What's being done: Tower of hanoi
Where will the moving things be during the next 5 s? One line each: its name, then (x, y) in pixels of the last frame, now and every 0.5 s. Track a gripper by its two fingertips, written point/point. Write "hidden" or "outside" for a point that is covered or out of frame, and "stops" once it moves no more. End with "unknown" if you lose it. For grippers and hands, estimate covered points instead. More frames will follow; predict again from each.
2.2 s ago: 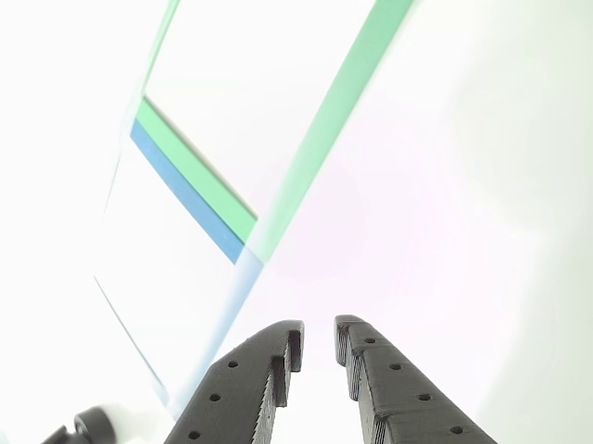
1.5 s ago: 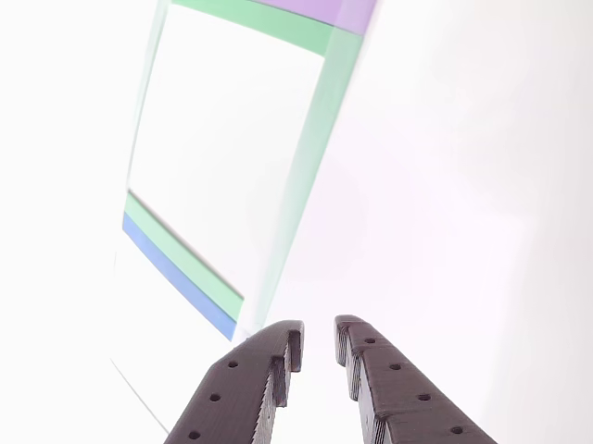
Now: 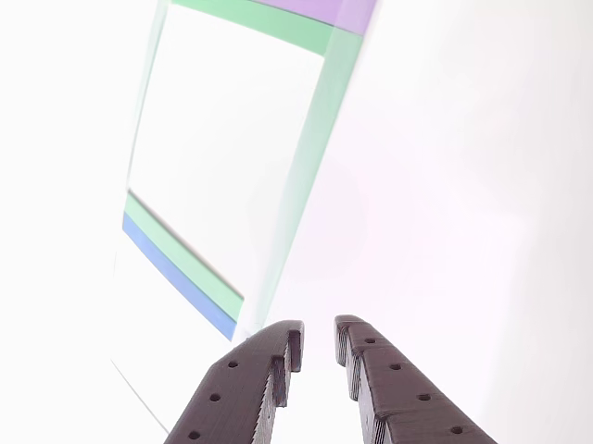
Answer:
small blue cube: hidden hidden hidden hidden (501, 357) (441, 355) (337, 369) (277, 349) (223, 265) (180, 228) (152, 339)
green square block: hidden hidden hidden hidden (489, 378) (428, 377) (326, 390) (273, 366) (223, 279) (183, 239) (158, 353)
black two-finger gripper: (298, 323)/(340, 318) (298, 323)/(340, 318) (298, 323)/(340, 318) (298, 323)/(340, 318) (298, 323)/(340, 318) (274, 321)/(340, 318) (229, 319)/(340, 318) (214, 319)/(340, 318) (203, 319)/(340, 318) (187, 319)/(340, 318) (72, 331)/(340, 318)

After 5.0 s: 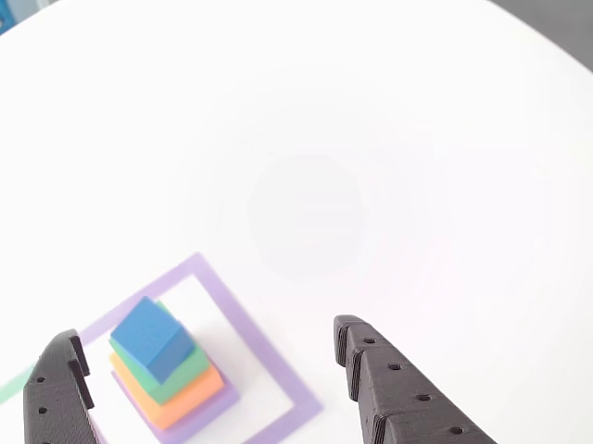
small blue cube: (152, 339) (151, 378) (191, 376) (254, 324) (240, 309) (229, 343) (247, 371) (272, 370) (267, 356) (259, 340) (265, 334)
green square block: (158, 353) (158, 403) (194, 407) (251, 364) (238, 354) (229, 386) (245, 412) (268, 409) (265, 396) (259, 381) (267, 377)
black two-finger gripper: (72, 331)/(340, 318) (66, 333)/(340, 318) (66, 333)/(340, 318) (66, 333)/(340, 318) (66, 333)/(340, 318) (66, 333)/(340, 318) (66, 333)/(340, 318) (72, 332)/(340, 318) (99, 327)/(340, 318) (154, 320)/(340, 318) (188, 319)/(340, 318)

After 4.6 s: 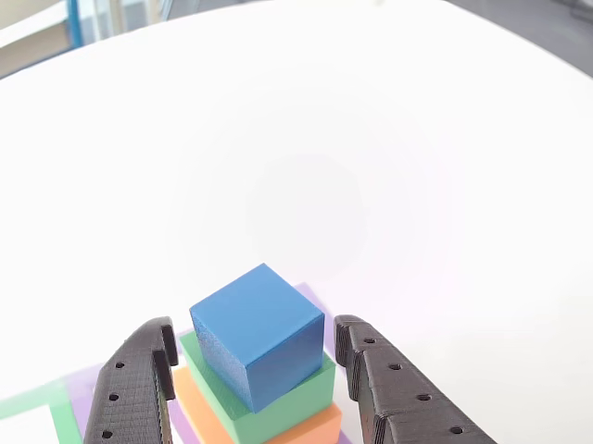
small blue cube: (258, 337) (267, 333) (276, 329) (282, 325) (287, 321) stops
green square block: (258, 378) (269, 377) (284, 376) (311, 377) (339, 379) (365, 319) (391, 243) (456, 253) (583, 314) (578, 270) (574, 243)
black two-finger gripper: (166, 319)/(340, 318) (193, 319)/(340, 318) (217, 318)/(340, 318) (225, 319)/(341, 318) (234, 319)/(342, 318) stops

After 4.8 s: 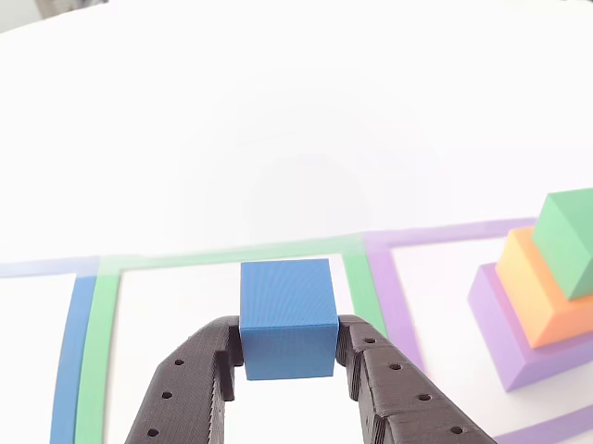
small blue cube: (288, 320) (288, 320) (288, 320) (286, 324) (273, 335) (255, 314) (195, 242) (120, 248) (45, 349) hidden hidden
green square block: (574, 243) hidden hidden hidden hidden (560, 228) (411, 153) (284, 132) (205, 200) (186, 306) (189, 344)
black two-finger gripper: (235, 319)/(342, 318) (235, 319)/(342, 318) (235, 319)/(342, 318) (218, 320)/(342, 318) (167, 321)/(340, 318) (266, 322)/(340, 318) (289, 323)/(340, 318) (260, 321)/(340, 318) (102, 330)/(340, 318) (22, 345)/(340, 318) (9, 350)/(340, 318)

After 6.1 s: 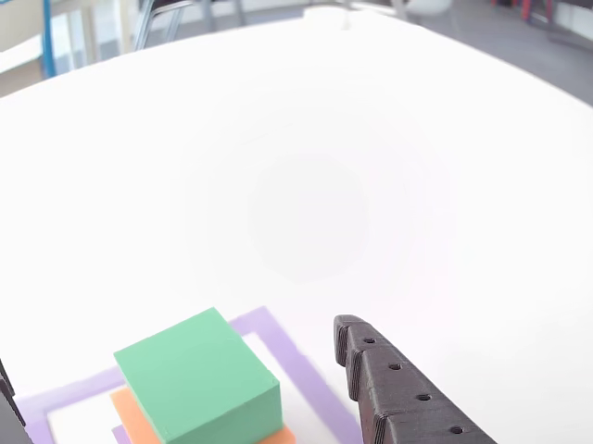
small blue cube: hidden hidden hidden hidden hidden hidden hidden (179, 333) (285, 254) (381, 255) (465, 301)
green square block: (199, 388) (229, 375) (258, 362) (265, 344) (268, 337) stops
black two-finger gripper: (0, 357)/(340, 318) (30, 345)/(340, 318) (60, 334)/(340, 318) (163, 322)/(341, 318) (189, 319)/(342, 318) (196, 319)/(344, 318) stops

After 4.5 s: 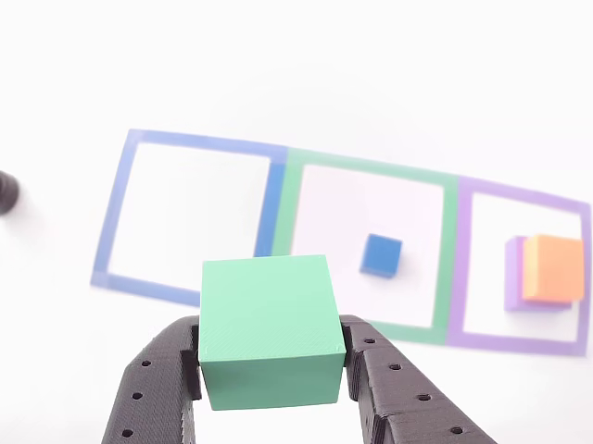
small blue cube: (381, 255) (465, 301) (527, 374) (575, 418) (590, 431) hidden hidden hidden (540, 438) (411, 222) (346, 141)
green square block: (271, 333) (271, 333) (271, 333) (271, 333) (271, 333) (271, 333) (262, 340) (259, 358) (248, 390) (180, 191) (147, 136)
black two-finger gripper: (196, 319)/(344, 318) (196, 319)/(344, 318) (196, 319)/(344, 318) (196, 319)/(344, 318) (196, 319)/(344, 318) (196, 319)/(344, 318) (183, 319)/(340, 318) (178, 319)/(340, 318) (208, 319)/(340, 318) (273, 321)/(340, 318) (292, 323)/(340, 318)

